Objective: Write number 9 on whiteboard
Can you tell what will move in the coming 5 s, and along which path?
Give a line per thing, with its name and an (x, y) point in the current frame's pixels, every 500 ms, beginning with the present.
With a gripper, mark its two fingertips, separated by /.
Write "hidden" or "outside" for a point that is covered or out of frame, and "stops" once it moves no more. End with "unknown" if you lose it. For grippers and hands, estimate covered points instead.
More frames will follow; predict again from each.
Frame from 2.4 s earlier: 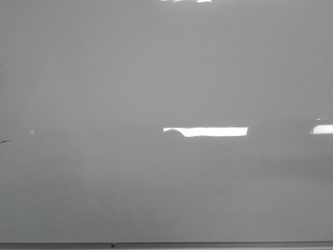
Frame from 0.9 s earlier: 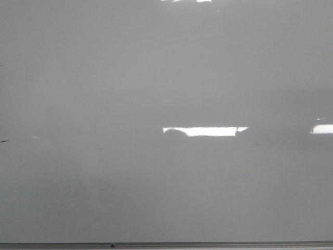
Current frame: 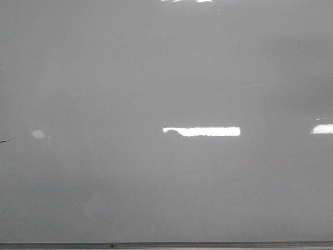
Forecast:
black marker with taped red piece: hidden hidden hidden hidden hidden hidden hidden hidden (36, 18) (148, 58) (190, 71)
left gripper: outside outside outside outside outside outside outside outside (25, 58)/(31, 46) (115, 105)/(124, 94) (149, 121)/(159, 110)
right gripper: outside outside outside outside outside outside outside outside outside (314, 86)/(287, 56) (267, 74)/(244, 52)

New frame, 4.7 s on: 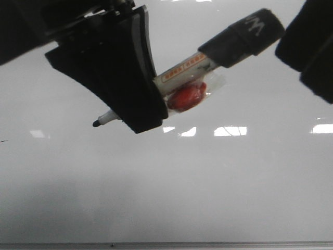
black marker with taped red piece: (189, 72) (190, 70) (194, 67) (206, 77) (326, 34) (328, 34) (299, 37) (262, 37) (248, 33) (245, 32) (244, 33)
left gripper: (149, 123)/(158, 111) (150, 120)/(159, 109) (154, 118)/(163, 106) (150, 121)/(158, 84) (43, 27)/(53, 12) (12, 17)/(19, 3) stops
right gripper: (314, 86)/(287, 56) (240, 67)/(218, 49) (232, 58)/(212, 42) (245, 70)/(223, 52) outside outside (304, 39)/(295, 26) (283, 35)/(275, 24) (266, 32)/(259, 22) (262, 32)/(255, 22) (261, 33)/(254, 23)

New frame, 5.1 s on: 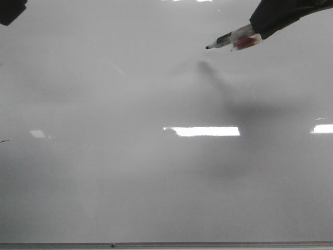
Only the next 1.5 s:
black marker with taped red piece: (243, 34) (240, 46) (236, 59) (232, 71)
right gripper: (261, 34)/(254, 24) (258, 47)/(251, 37) (255, 61)/(247, 50) (251, 74)/(244, 63)

